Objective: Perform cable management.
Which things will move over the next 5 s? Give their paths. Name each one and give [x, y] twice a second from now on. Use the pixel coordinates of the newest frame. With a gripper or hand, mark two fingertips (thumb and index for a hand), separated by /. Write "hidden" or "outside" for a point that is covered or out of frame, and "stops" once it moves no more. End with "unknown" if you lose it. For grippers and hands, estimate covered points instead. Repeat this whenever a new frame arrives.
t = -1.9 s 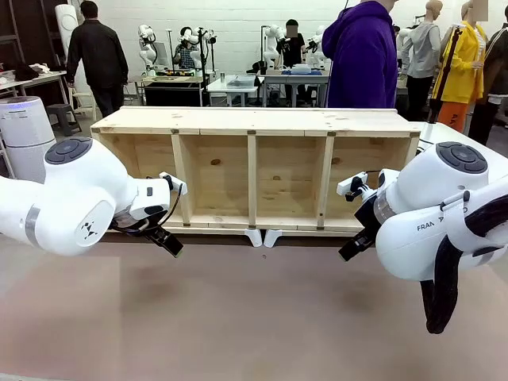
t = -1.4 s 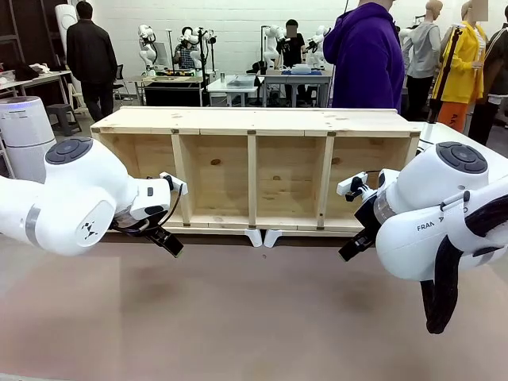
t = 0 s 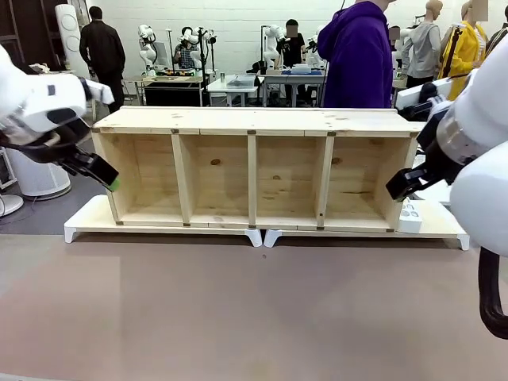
black power cable with plug: [427, 149] [427, 149] [427, 149] [427, 149] [427, 149] [426, 150] [411, 148] [388, 147] [414, 167] hidden hidden
hand on the right: outside outside outside outside outside outside [397, 118]/[400, 123] [354, 99]/[350, 106] outside outside outside
robot's left gripper: [121, 190]/[87, 174] [74, 163]/[31, 151] [62, 165]/[17, 154] stops
robot's right gripper: [441, 182]/[396, 197] [482, 180]/[425, 193] stops

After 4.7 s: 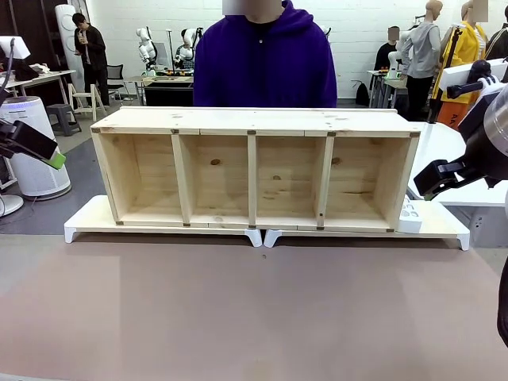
black power cable with plug: hidden hidden hidden hidden hidden hidden hidden [206, 236] [214, 237] [214, 234] [218, 243]

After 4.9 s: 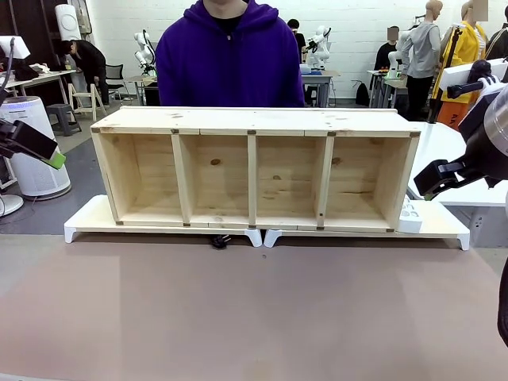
black power cable with plug: [219, 240] [216, 251] [212, 256] [214, 255] stops
robot's right gripper: [485, 181]/[427, 193] [485, 181]/[427, 193] [485, 181]/[427, 193] [485, 181]/[427, 193] [485, 181]/[427, 193] [479, 181]/[422, 194] [399, 166]/[353, 183] [317, 157]/[277, 172] [290, 174]/[255, 193] [286, 173]/[251, 191] [285, 173]/[250, 192]

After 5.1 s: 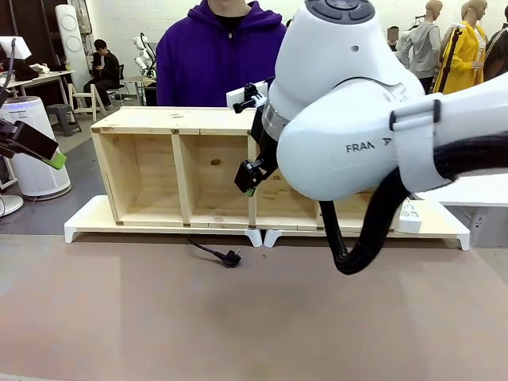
robot's right gripper: [279, 174]/[246, 193] [228, 195]/[202, 214] [224, 217]/[200, 236] [222, 228]/[200, 246] [224, 231]/[203, 248] [220, 231]/[198, 248] [219, 235]/[198, 252] [216, 242]/[196, 258] [223, 254]/[204, 271] stops

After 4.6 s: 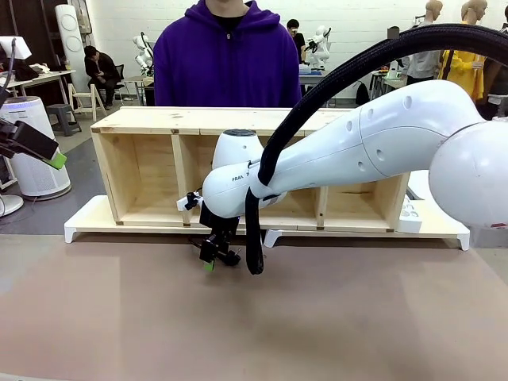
black power cable with plug: [217, 254] [217, 254] [216, 254] [215, 255] [215, 255] [215, 255] [215, 255] [214, 256] [213, 264] [221, 276] [234, 287]
robot's right gripper: [222, 255]/[207, 270] [220, 255]/[207, 270] [217, 259]/[209, 268] [215, 263]/[212, 266] [215, 262]/[213, 265] [216, 263]/[213, 266] [216, 263]/[213, 266] [216, 263]/[213, 266] [216, 276]/[213, 279] [234, 290]/[230, 295] [261, 312]/[256, 317]

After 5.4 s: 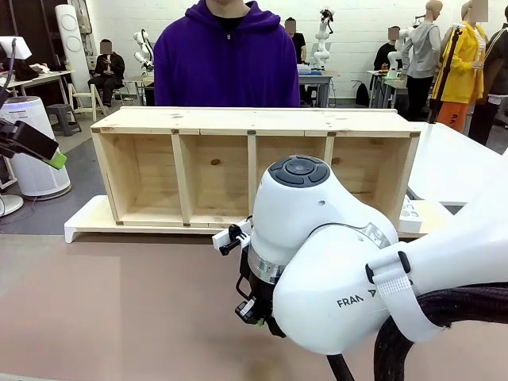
black power cable with plug: [245, 296] [246, 296] [253, 317] [269, 298] [306, 274] [335, 255] [351, 247] [367, 238] [380, 230] [386, 220] [391, 203]
robot's right gripper: [264, 318]/[258, 323] [265, 318]/[259, 323] [269, 344]/[263, 350] [286, 325]/[278, 329] [320, 294]/[311, 296] [388, 290]/[377, 289] [430, 286]/[417, 281] [431, 286]/[418, 281] [481, 241]/[469, 235] outside outside

